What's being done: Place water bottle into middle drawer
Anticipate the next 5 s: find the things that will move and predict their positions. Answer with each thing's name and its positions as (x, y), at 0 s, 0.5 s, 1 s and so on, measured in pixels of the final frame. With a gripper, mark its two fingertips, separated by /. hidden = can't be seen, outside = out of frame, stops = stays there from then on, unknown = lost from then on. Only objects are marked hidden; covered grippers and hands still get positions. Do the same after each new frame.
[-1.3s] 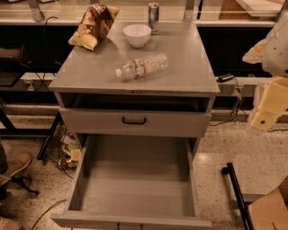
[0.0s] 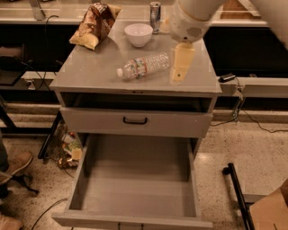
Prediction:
clear plastic water bottle: (144, 66) (144, 66) (144, 66) (144, 66) (144, 66) (143, 67) (142, 68) (142, 62) (138, 67) (139, 79) (140, 91)
robot gripper with yellow fingers: (176, 83)/(162, 30) (169, 82)/(155, 34) (162, 81)/(149, 38) (159, 81)/(146, 43) (160, 83)/(149, 49) (157, 80)/(151, 55) (154, 77)/(152, 62) (156, 73)/(153, 55) (153, 81)/(151, 61) (153, 94)/(152, 74) (154, 107)/(153, 88)

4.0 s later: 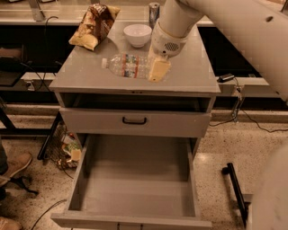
clear plastic water bottle: (138, 67) (139, 79) (140, 91) (139, 110) (138, 134) (139, 140) (142, 158) (143, 175) (140, 182) (133, 182) (126, 190)
robot gripper with yellow fingers: (153, 81)/(151, 61) (153, 94)/(152, 74) (154, 107)/(153, 88) (151, 128)/(152, 109) (150, 151)/(151, 133) (151, 157)/(151, 139) (151, 175)/(152, 157) (150, 193)/(151, 177) (144, 200)/(147, 186) (136, 200)/(139, 187) (128, 203)/(134, 188)

